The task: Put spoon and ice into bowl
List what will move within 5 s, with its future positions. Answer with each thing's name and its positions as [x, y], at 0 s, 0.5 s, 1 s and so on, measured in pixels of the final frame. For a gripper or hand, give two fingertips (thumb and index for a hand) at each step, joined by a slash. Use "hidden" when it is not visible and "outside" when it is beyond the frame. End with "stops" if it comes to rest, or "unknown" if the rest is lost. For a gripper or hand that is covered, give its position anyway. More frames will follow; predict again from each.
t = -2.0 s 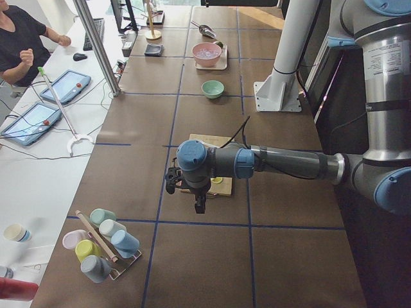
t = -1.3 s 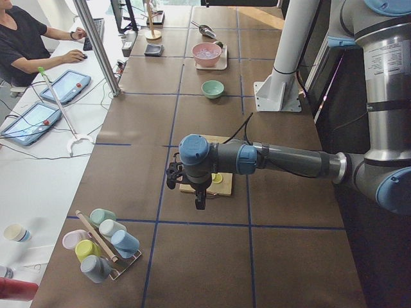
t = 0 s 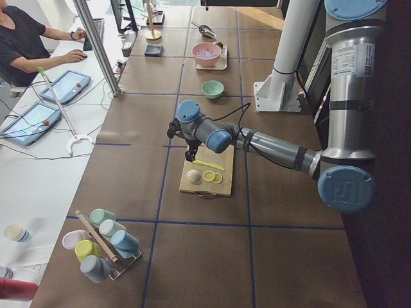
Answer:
white plastic spoon: hidden [209, 146] [209, 146] [209, 146] [209, 146] [209, 144] [208, 139] [206, 134] [212, 104] [215, 94] [217, 87]
robot's left gripper: [194, 160]/[202, 143] [197, 147]/[207, 135] [203, 150]/[212, 138] [204, 150]/[213, 138] [204, 150]/[212, 140] [206, 149]/[210, 144] [208, 147]/[209, 145] [206, 136]/[208, 134] [211, 107]/[211, 105] [217, 90]/[218, 88] [218, 86]/[218, 84]

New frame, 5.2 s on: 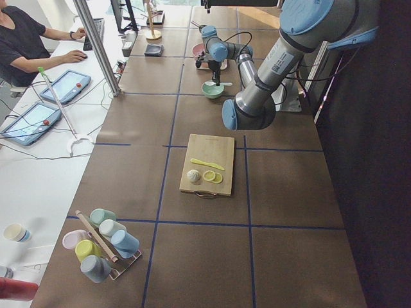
robot's left gripper: [219, 86]/[219, 84] [219, 88]/[220, 85] [215, 87]/[217, 80] [204, 95]/[206, 87] [200, 108]/[203, 100] [201, 112]/[204, 103] [201, 113]/[205, 103] [202, 113]/[205, 103] [202, 113]/[205, 103] [202, 112]/[205, 103] [205, 113]/[208, 103]
robot's right gripper: [210, 12]/[207, 8] [210, 13]/[207, 8] [209, 14]/[207, 10] [204, 22]/[203, 18] [200, 36]/[202, 32] [206, 48]/[210, 43] [208, 54]/[214, 50] [207, 55]/[212, 51] [208, 55]/[212, 52] [209, 54]/[210, 53] [207, 55]/[208, 54]

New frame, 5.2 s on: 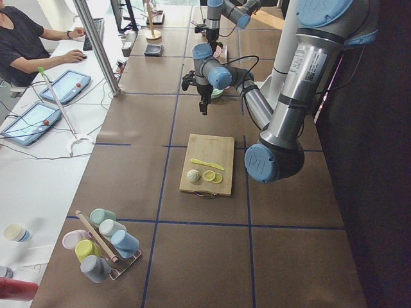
hand on the right: [80, 36]/[87, 33] [80, 36]/[87, 33] [81, 41]/[88, 38] [81, 47]/[89, 43] [82, 47]/[89, 43] [81, 45]/[88, 40] [81, 41]/[87, 38] stops
robot's left gripper: [205, 115]/[209, 104] [206, 117]/[210, 105] [206, 117]/[210, 104] [206, 117]/[210, 104] [202, 127]/[207, 115] [189, 155]/[198, 141] [174, 202]/[184, 182] [179, 223]/[186, 199] [180, 222]/[184, 198] [186, 225]/[191, 201] [190, 232]/[196, 208]
robot's right gripper: [209, 61]/[211, 59] [212, 78]/[214, 76] [212, 83]/[215, 80] [209, 80]/[215, 75] [200, 52]/[207, 48] [201, 26]/[204, 23] [207, 14]/[207, 9] [212, 6]/[210, 1] [214, 5]/outside [211, 4]/outside [208, 4]/outside

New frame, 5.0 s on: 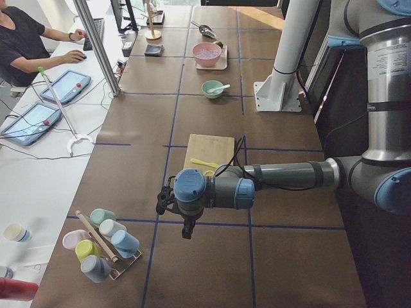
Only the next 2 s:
robot's left gripper: [190, 232]/[196, 208] [193, 226]/[198, 203] [200, 226]/[204, 203] [199, 224]/[204, 202] [198, 223]/[202, 200]

